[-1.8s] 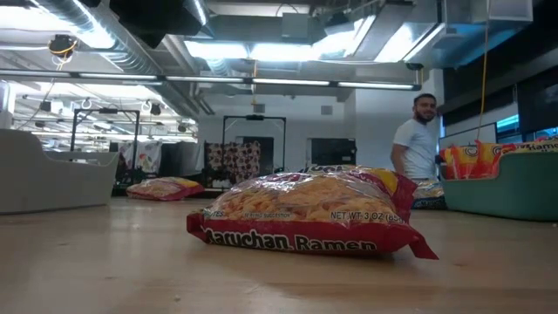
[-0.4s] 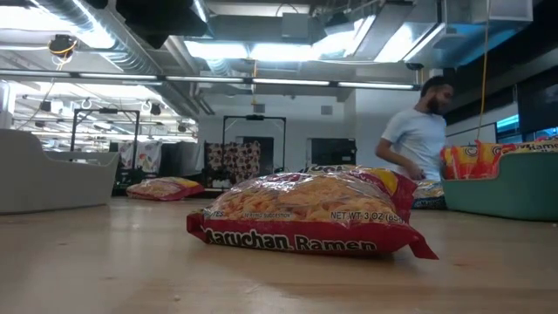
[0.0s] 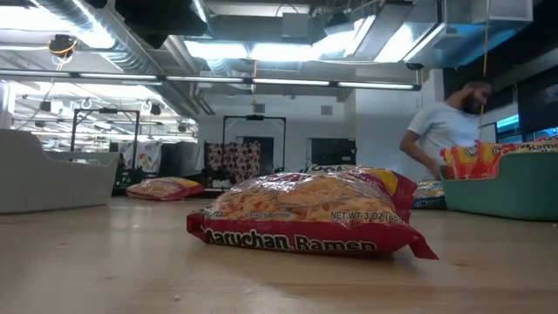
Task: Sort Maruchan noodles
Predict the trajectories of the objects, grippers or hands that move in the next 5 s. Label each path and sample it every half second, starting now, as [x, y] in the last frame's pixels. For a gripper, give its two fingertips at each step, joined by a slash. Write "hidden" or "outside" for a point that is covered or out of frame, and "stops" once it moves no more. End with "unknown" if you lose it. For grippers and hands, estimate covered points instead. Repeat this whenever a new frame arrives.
robot's left gripper: [200, 26]/[184, 4] [201, 26]/[185, 4] [201, 26]/[185, 4] [230, 58]/[224, 39] [246, 105]/[251, 98] [245, 119]/[253, 118] [248, 117]/[256, 116] [250, 114]/[258, 113] [253, 118]/[259, 115] [229, 156]/[234, 153] [225, 196]/[230, 195]
robot's right gripper: outside outside outside [543, 39]/[541, 59] [377, 128]/[388, 130] [308, 138]/[319, 142] [293, 170]/[297, 170] [301, 192]/[302, 192] [289, 163]/[290, 163] [309, 182]/[310, 182] [304, 196]/[304, 196]

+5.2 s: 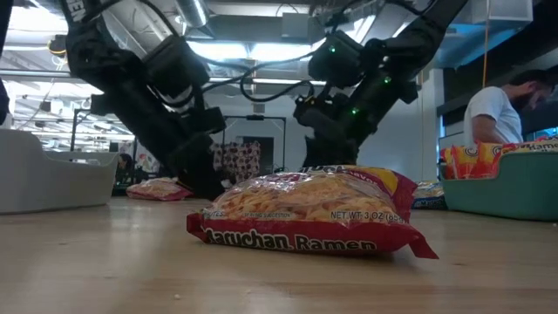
blue and yellow ramen packet: hidden [248, 195] [246, 194] hidden hidden hidden hidden hidden [286, 173] hidden hidden
robot's left gripper: [222, 204]/[227, 205] [217, 191]/[221, 192] [222, 190]/[223, 193] [225, 192]/[226, 195] [239, 178]/[241, 179] [236, 199]/[238, 203] [247, 209]/[249, 212] [251, 206]/[253, 208] [251, 199]/[253, 201] [243, 179]/[244, 181] [244, 179]/[245, 181]
robot's right gripper: [294, 190]/[297, 192] [295, 145]/[305, 160] [283, 167]/[300, 192] [310, 163]/[328, 191] [312, 169]/[331, 202] [299, 182]/[322, 215] [278, 179]/[301, 213] [283, 189]/[297, 207] [284, 186]/[292, 197] [334, 123]/[337, 135] outside/[446, 12]

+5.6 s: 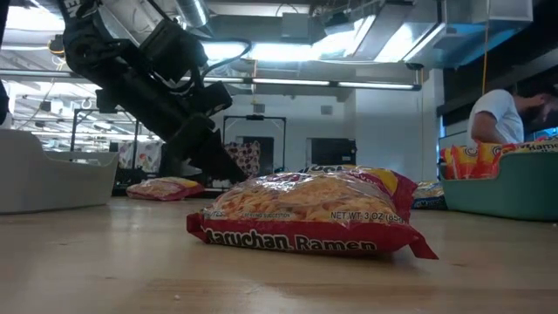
robot's left gripper: [243, 179]/[245, 181] [243, 179]/[245, 181] [243, 180]/[244, 182] [243, 181]/[243, 182] [243, 181]/[243, 182] [243, 181]/[243, 182] [244, 180]/[244, 182] [244, 180]/[243, 181] [244, 179]/[244, 180] [247, 174]/[248, 175] [250, 170]/[252, 170]
robot's right gripper: outside outside outside outside outside outside outside [446, 120]/[447, 111] [416, 172]/[422, 168] [407, 194]/[409, 193] [360, 192]/[361, 192]

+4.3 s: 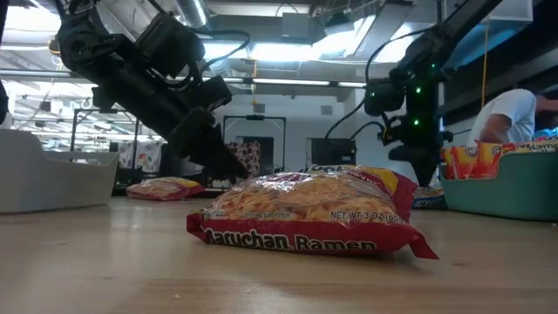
blue and yellow ramen packet: [420, 195] [408, 194] hidden hidden hidden hidden hidden hidden hidden hidden hidden
robot's left gripper: [246, 176]/[247, 177] [248, 173]/[250, 173] [252, 167]/[254, 167] [263, 151]/[265, 148] [292, 179]/[297, 179] [290, 192]/[294, 195] [263, 205]/[269, 213] [251, 198]/[253, 205] [261, 192]/[267, 192] [283, 173]/[292, 166] [284, 173]/[294, 167]
robot's right gripper: [422, 186]/[424, 185] [380, 194]/[381, 194] [331, 195]/[332, 195] [332, 147]/[334, 147] [354, 158]/[364, 163] [347, 174]/[360, 186] [340, 185]/[351, 204] [336, 185]/[344, 205] [335, 185]/[345, 205] [352, 171]/[358, 187] [352, 169]/[357, 169]

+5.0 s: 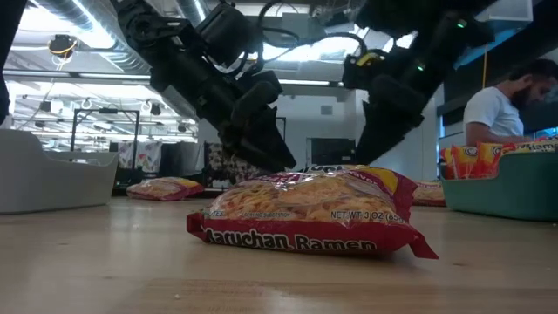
blue and yellow ramen packet: hidden hidden hidden hidden hidden [320, 183] [321, 170] [333, 155] [335, 159] stops
robot's left gripper: [284, 173]/[294, 167] [284, 172]/[295, 166] [289, 186]/[299, 170] [305, 206]/[315, 184] [314, 196]/[318, 184] [318, 187]/[318, 187] [315, 148]/[315, 148] [325, 126]/[325, 126] [329, 127]/[329, 127] [332, 124]/[332, 124] [334, 124]/[334, 119]
robot's right gripper: [352, 169]/[357, 169] [370, 196]/[376, 191] [366, 193]/[373, 188] [361, 189]/[368, 185] [361, 189]/[367, 185] [359, 184]/[366, 181] [363, 136]/[367, 143] [371, 149]/[361, 165] [365, 144]/[349, 167] [351, 152]/[344, 165] [349, 157]/[345, 164]

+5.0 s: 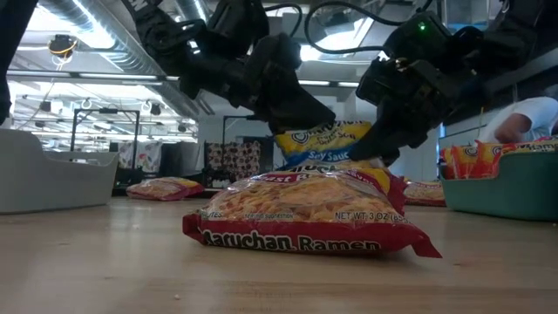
blue and yellow ramen packet: [333, 160] [340, 161] [356, 118] [341, 86] [317, 73] [308, 71] [303, 91] [301, 101] [300, 101] [299, 100] [303, 92]
robot's left gripper: [334, 124]/[334, 119] [318, 101]/[319, 83] [290, 114]/[289, 101] [301, 103]/[305, 88] [314, 103]/[317, 80] [316, 93]/[319, 79] [303, 121]/[304, 115] [304, 119]/[305, 115] [304, 120]/[305, 115] [304, 119]/[305, 115] [296, 109]/[296, 103]
robot's right gripper: [349, 157]/[345, 164] [356, 163]/[353, 169] [374, 106]/[370, 113] [356, 83]/[353, 89] [334, 68]/[332, 74] [326, 61]/[324, 68] [361, 60]/[352, 82] [321, 56]/[317, 78] [297, 105]/[299, 116] [301, 111]/[302, 115] [307, 105]/[308, 109]

